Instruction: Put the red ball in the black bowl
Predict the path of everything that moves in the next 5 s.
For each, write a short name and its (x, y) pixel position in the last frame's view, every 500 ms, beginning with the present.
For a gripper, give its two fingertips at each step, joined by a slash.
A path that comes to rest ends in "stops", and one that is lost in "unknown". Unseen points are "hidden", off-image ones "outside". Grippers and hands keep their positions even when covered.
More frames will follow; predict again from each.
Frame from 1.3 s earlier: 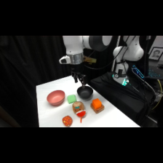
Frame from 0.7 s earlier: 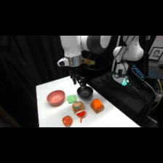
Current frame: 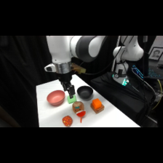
red ball with yellow spots: (67, 121) (67, 121) (67, 121) (67, 121) (67, 121) (67, 121) (66, 117) (65, 112) (66, 101) (72, 92) (77, 88)
gripper: (66, 90)/(72, 98) (63, 98)/(68, 107) (63, 106)/(67, 116) (64, 112)/(67, 123) (65, 114)/(68, 125) (66, 118)/(68, 124) (67, 119)/(67, 120) (64, 112)/(65, 113) (65, 102)/(66, 103) (72, 92)/(72, 93) (77, 88)/(77, 88)

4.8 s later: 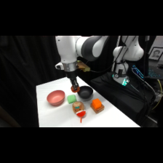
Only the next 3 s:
red ball with yellow spots: (75, 89) (79, 86) (83, 86) (84, 87) (84, 90) (84, 93) (84, 93)
gripper: (75, 89)/(75, 90) (79, 86)/(79, 87) (82, 86)/(82, 86) (83, 88)/(83, 88) (83, 89)/(84, 91) (83, 87)/(85, 92) (81, 81)/(84, 87)

